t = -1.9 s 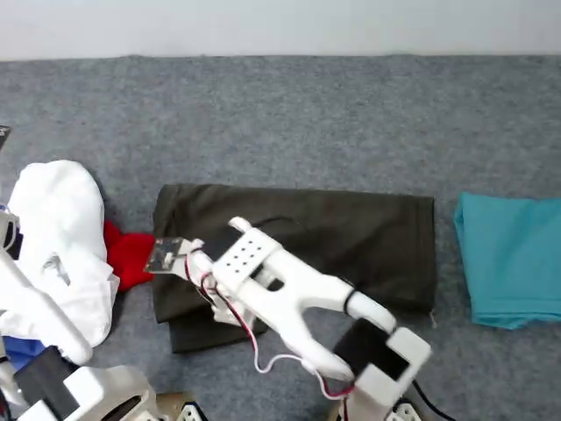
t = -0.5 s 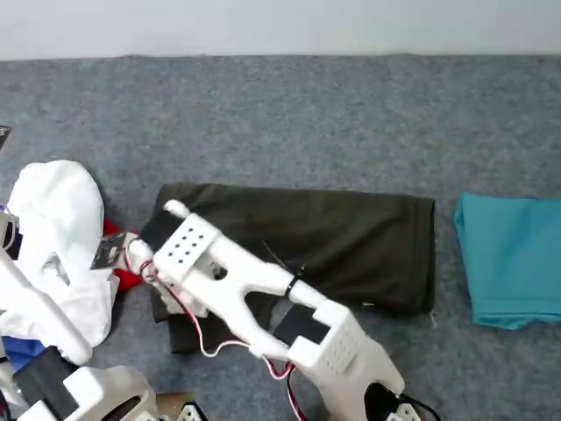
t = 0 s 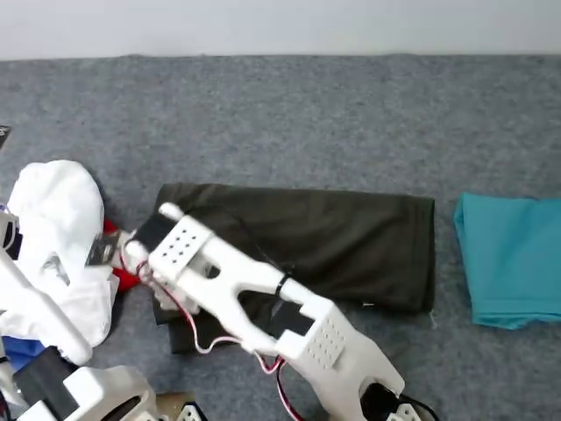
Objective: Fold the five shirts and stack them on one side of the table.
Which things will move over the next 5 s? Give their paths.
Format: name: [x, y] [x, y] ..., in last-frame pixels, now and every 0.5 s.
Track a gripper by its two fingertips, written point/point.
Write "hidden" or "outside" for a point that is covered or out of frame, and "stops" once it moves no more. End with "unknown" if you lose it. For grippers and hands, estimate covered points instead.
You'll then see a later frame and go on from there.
right gripper: [212, 307]/[224, 290] [221, 282]/[231, 268] [207, 318]/[216, 303] [213, 307]/[223, 292] [212, 308]/[222, 293] [204, 321]/[214, 306] [214, 298]/[224, 283] [220, 280]/[230, 266] [215, 296]/[223, 286] [213, 302]/[218, 296] [223, 272]/[228, 268]

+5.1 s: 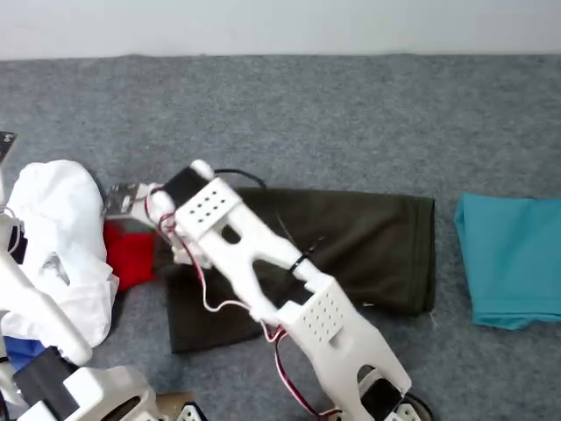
right gripper: [225, 267]/[230, 262] [249, 245]/[253, 240] [226, 253]/[231, 248] [260, 241]/[265, 237] [225, 260]/[230, 255] [268, 221]/[281, 212] [260, 269]/[273, 255] [252, 316]/[265, 297] [242, 338]/[253, 318] [235, 336]/[245, 319] [248, 305]/[256, 293]

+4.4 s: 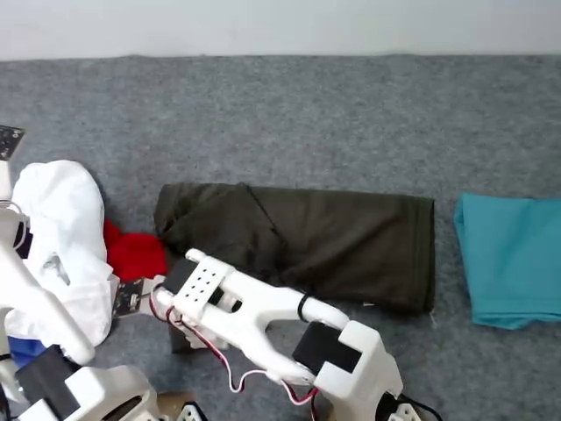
dark olive shirt: [289, 257] [294, 252] [299, 247] [303, 243] stops
right gripper: [232, 342]/[243, 325] [245, 311]/[253, 299] [258, 280]/[264, 273] [265, 257]/[269, 252] [255, 260]/[259, 255] [248, 258]/[253, 254] [258, 236]/[262, 231] [272, 216]/[276, 212] [248, 231]/[253, 227] [242, 222]/[247, 217] [215, 259]/[220, 253]

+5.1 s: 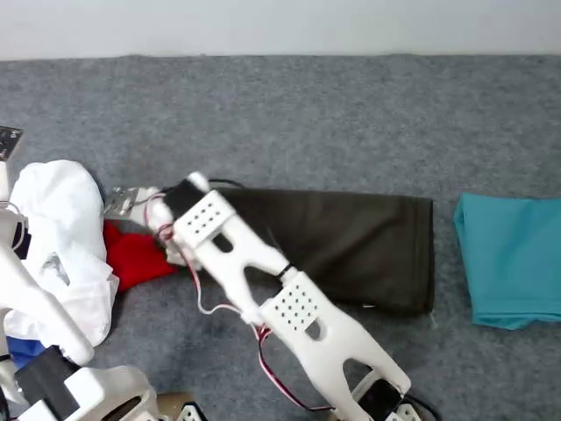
dark olive shirt: [302, 243] [302, 243] [302, 244] [302, 244] [302, 244] [302, 244] [302, 244] [303, 246] [335, 240] [332, 237] [302, 237]
right gripper: [209, 268]/[215, 261] [224, 257]/[232, 249] [238, 246]/[249, 236] [252, 235]/[266, 224] [321, 244]/[337, 238] [383, 256]/[404, 257] [390, 261]/[411, 262] [395, 261]/[404, 261] [425, 237]/[430, 238] [393, 216]/[399, 216] [321, 219]/[326, 216]

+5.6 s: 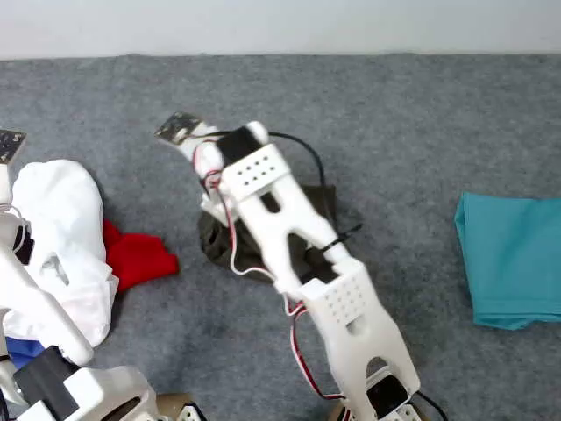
right gripper: [244, 231]/[248, 226] [277, 214]/[281, 210] [308, 232]/[312, 228] [302, 236]/[306, 232] [296, 240]/[300, 237] [259, 245]/[264, 241] [248, 240]/[253, 235] [253, 231]/[257, 226] [247, 224]/[252, 219] [256, 251]/[272, 236] [253, 266]/[266, 251]

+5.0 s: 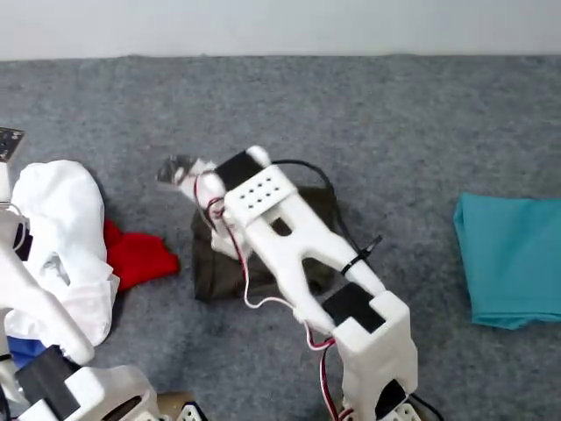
right gripper: [253, 266]/[266, 251] [237, 248]/[252, 233] [228, 262]/[244, 244] [238, 236]/[251, 221] [238, 261]/[254, 242] [235, 256]/[248, 241] [239, 249]/[247, 241] [242, 250]/[248, 244] [245, 247]/[250, 243] [219, 290]/[231, 275] [264, 253]/[282, 234]

